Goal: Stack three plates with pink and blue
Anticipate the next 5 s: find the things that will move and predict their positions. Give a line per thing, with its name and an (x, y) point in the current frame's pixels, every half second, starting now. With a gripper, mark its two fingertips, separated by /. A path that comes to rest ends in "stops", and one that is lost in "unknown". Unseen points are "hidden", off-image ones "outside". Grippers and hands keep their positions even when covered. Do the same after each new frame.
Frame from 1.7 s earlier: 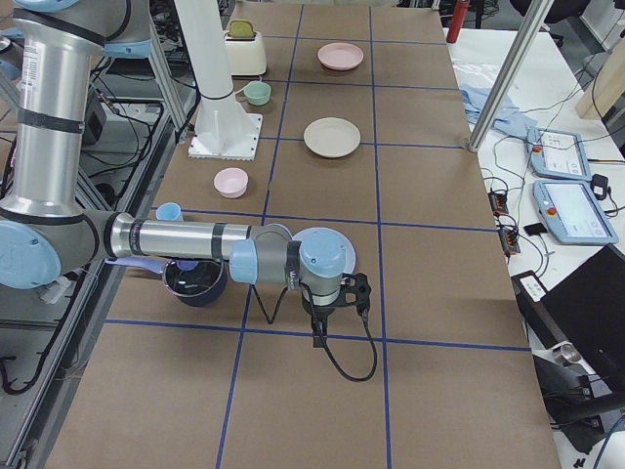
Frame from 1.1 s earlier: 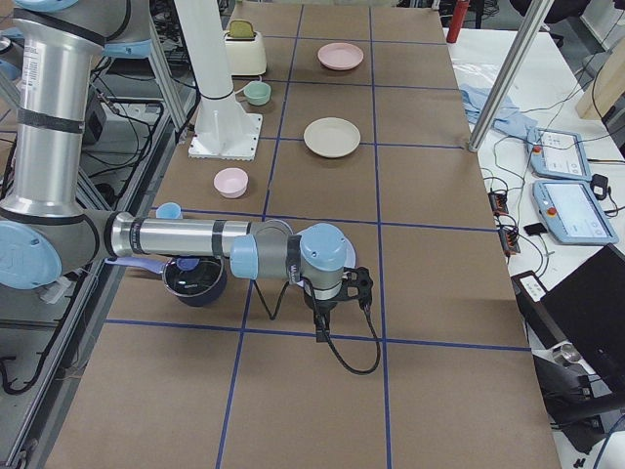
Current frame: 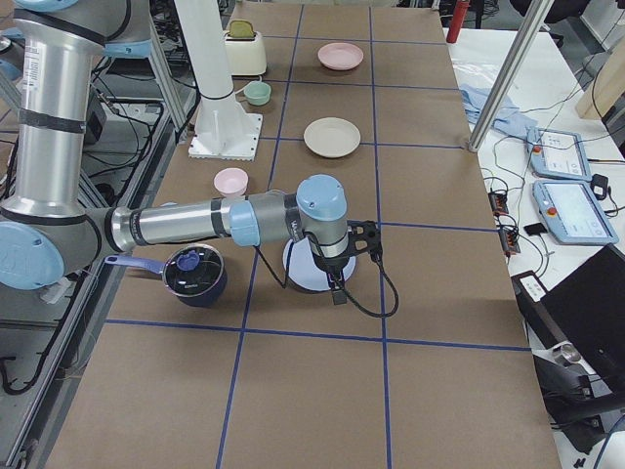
pink plate: (340, 56) (340, 56) (340, 56) (340, 56) (340, 56) (340, 56) (339, 59) (340, 65) (348, 79) (348, 98) (340, 121)
robot's left gripper: outside outside (373, 4)/(365, 9) (360, 28)/(353, 35) (353, 41)/(347, 47) (349, 49)/(345, 53) (346, 51)/(346, 52) (355, 54)/(354, 54) (367, 59)/(366, 59) (355, 95)/(354, 95) (347, 112)/(347, 112)

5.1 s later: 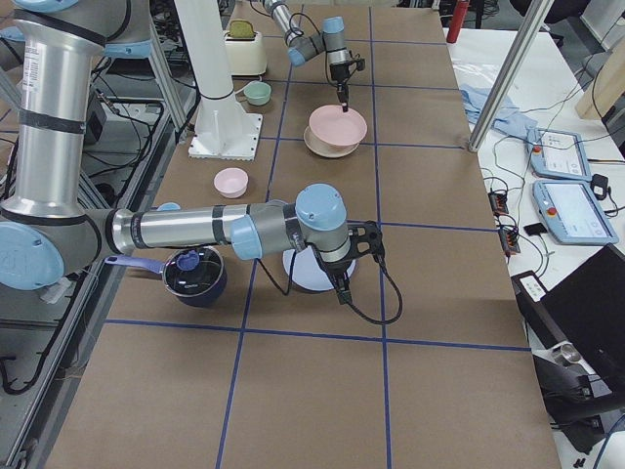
blue plate: (319, 259) (319, 259) (319, 259) (319, 259) (319, 259) (319, 259) (319, 259) (322, 251) (335, 213) (349, 174) (351, 142)
robot's left gripper: (346, 113)/(346, 114) (345, 115)/(344, 117) (356, 98)/(350, 104) (385, 49)/(374, 57) (401, 4)/(388, 14) outside/(385, 4) outside/(385, 4) outside/(384, 4) outside/(384, 4) outside outside
robot's right gripper: (338, 264)/(346, 297) (338, 263)/(346, 295) (339, 261)/(344, 294) (329, 259)/(328, 291) (320, 265)/(316, 295) (317, 270)/(313, 296) (313, 280)/(311, 293) (313, 288)/(313, 290) (322, 258)/(322, 259) (342, 200)/(341, 201) (349, 162)/(349, 163)

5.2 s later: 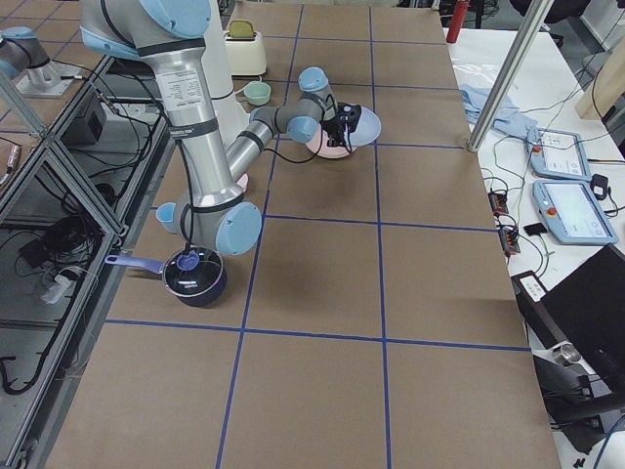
blue plate: (352, 126) (338, 124) (334, 130) (332, 135) stops
robot's left gripper: outside outside outside outside outside outside outside stops
robot's right gripper: (344, 147)/(343, 148) (329, 141)/(328, 142) (329, 141)/(327, 147) (346, 134)/(341, 152) (375, 148)/(374, 168) (396, 199)/(404, 222) (380, 281)/(389, 313) (338, 326)/(340, 363) (340, 318)/(342, 354) stops

